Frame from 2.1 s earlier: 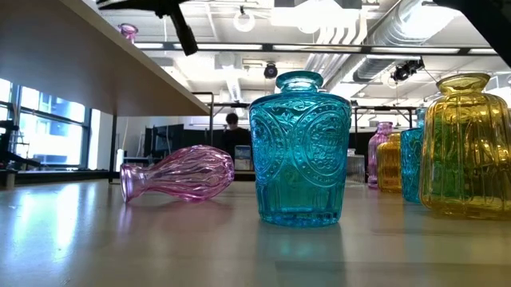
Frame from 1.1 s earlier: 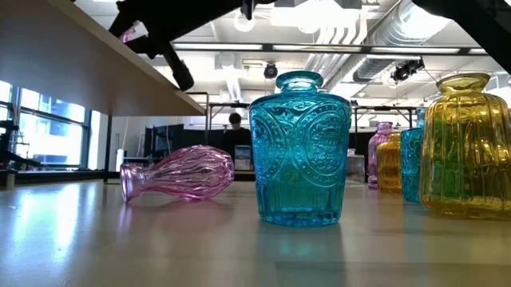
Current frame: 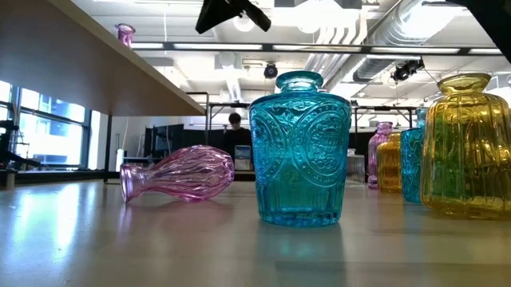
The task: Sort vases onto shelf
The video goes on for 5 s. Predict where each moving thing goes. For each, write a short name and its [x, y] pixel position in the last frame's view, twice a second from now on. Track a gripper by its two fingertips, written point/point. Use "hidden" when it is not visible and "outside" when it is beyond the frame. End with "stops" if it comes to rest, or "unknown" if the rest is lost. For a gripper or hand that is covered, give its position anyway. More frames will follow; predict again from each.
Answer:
robot's left gripper: [8, 3]/outside [49, 29]/[34, 8] [60, 25]/[48, 4] [60, 25]/[48, 3] [63, 25]/[52, 4] [66, 22]/[56, 1] [69, 19]/outside [69, 19]/outside [72, 20]/outside outside outside
robot's right gripper: [198, 32]/[198, 32] [195, 28]/[195, 28] [173, 27]/[173, 27] [120, 16]/[120, 16] [111, 27]/[111, 27] [111, 37]/[111, 37] [110, 48]/[110, 48] [115, 51]/[115, 51] [113, 59]/[113, 59] [182, 30]/[182, 30] [286, 66]/[290, 68]

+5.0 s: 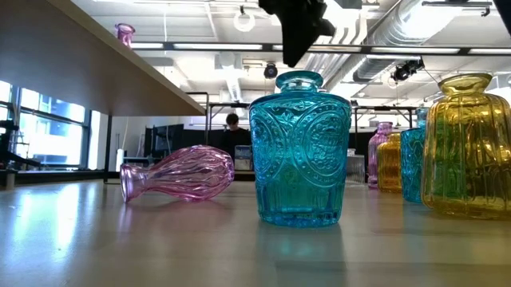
teal medallion-embossed glass vase: [299, 151] [299, 151] [299, 151] [299, 151] [299, 151] [299, 151] [298, 150] [296, 149] [291, 145] [347, 173] [349, 170]
robot's right gripper: [286, 66]/[290, 68] [305, 93]/[303, 105] [295, 111]/[285, 125] [286, 88]/[295, 116] [285, 40]/[302, 82] [303, 76]/[315, 115] [295, 105]/[308, 139] [304, 135]/[313, 157] [306, 140]/[310, 149] [293, 103]/[294, 105] [315, 36]/[316, 63]

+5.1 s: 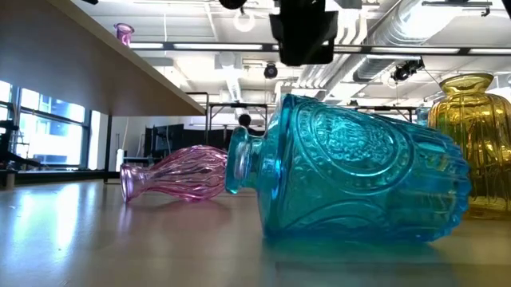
teal medallion-embossed glass vase: [350, 170] [350, 170] [350, 170] [348, 170] [329, 170] [308, 169] [263, 170] [246, 169] [233, 78] [209, 33] [179, 28]
robot's right gripper: [297, 19]/[301, 65] [354, 42]/[347, 126] [349, 138]/[341, 191] [358, 205]/[355, 239] [335, 243]/[342, 265] [324, 248]/[332, 261] [265, 209]/[286, 227] [244, 192]/[274, 206] [219, 88]/[252, 116] outside/[196, 23] [130, 15]/[160, 46]

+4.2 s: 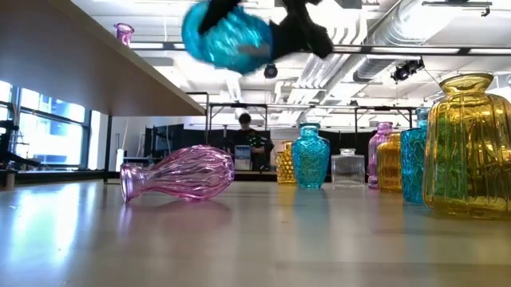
teal medallion-embossed glass vase: [227, 37] [197, 31] [168, 26] [150, 33] [145, 37] [139, 34] [132, 28] [129, 24] [129, 27] stops
robot's right gripper: [205, 41]/[237, 71] [154, 0]/[184, 31] [131, 24]/[160, 52] [122, 33]/[150, 60] [116, 49]/[147, 74] [110, 55]/[145, 81] [90, 34]/[128, 63] [84, 32]/[121, 64] [86, 36]/[121, 70] [94, 45]/[128, 77] [90, 44]/[130, 81]

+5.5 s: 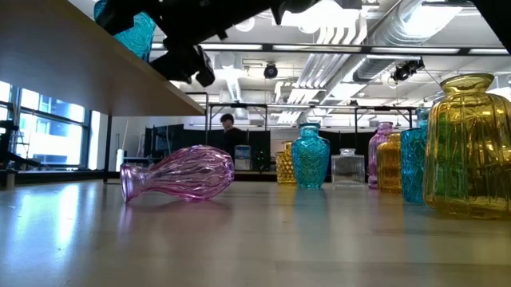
teal medallion-embossed glass vase: [125, 27] [122, 28] [119, 26] [117, 26] [117, 26] [117, 26] [117, 26] [104, 20] [79, 9] hidden hidden
robot's right gripper: [89, 40]/[133, 75] [87, 16]/[133, 51] outside/[131, 11] outside [179, 33]/[181, 34] [172, 49]/[172, 49] [147, 55]/[147, 55] [131, 49]/[131, 49] [100, 12]/[100, 12] outside outside

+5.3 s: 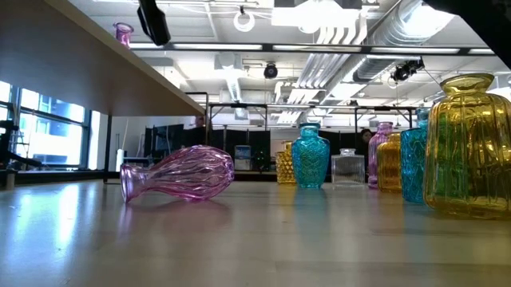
robot's right gripper: outside outside outside [123, 59]/[123, 59] [218, 66]/[218, 66] [256, 72]/[256, 72] [271, 59]/[271, 59] [269, 54]/[269, 54] [268, 54]/[268, 54] [265, 53]/[265, 53] [264, 52]/[264, 52]

